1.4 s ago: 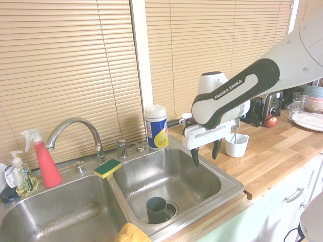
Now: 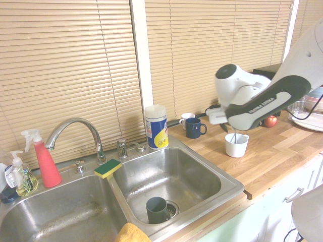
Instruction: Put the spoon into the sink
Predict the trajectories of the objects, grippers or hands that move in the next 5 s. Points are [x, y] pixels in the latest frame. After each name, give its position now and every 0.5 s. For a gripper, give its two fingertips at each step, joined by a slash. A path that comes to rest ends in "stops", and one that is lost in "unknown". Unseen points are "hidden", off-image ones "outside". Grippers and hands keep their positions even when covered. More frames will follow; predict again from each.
metal spoon: [235, 136] [235, 136] [235, 136] [236, 136] [236, 136] [237, 135] [239, 134] [242, 122] [213, 113] [194, 126] [188, 151]
robot gripper: [228, 133]/[246, 129] [230, 130]/[250, 129] [225, 131]/[246, 131] [228, 132]/[243, 132] [234, 133]/[241, 133] [236, 133]/[239, 133] [237, 131]/[239, 131] [240, 116]/[242, 116] [210, 109]/[212, 108] [190, 122]/[193, 121] [183, 147]/[185, 146]

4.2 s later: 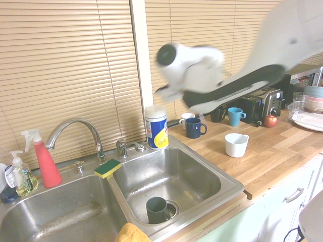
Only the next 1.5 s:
metal spoon: [198, 110] [192, 136] [185, 161] [179, 185]
robot gripper: [195, 106]/[197, 105] [187, 132]/[190, 131] [180, 158]/[183, 156] [173, 181]/[176, 180]

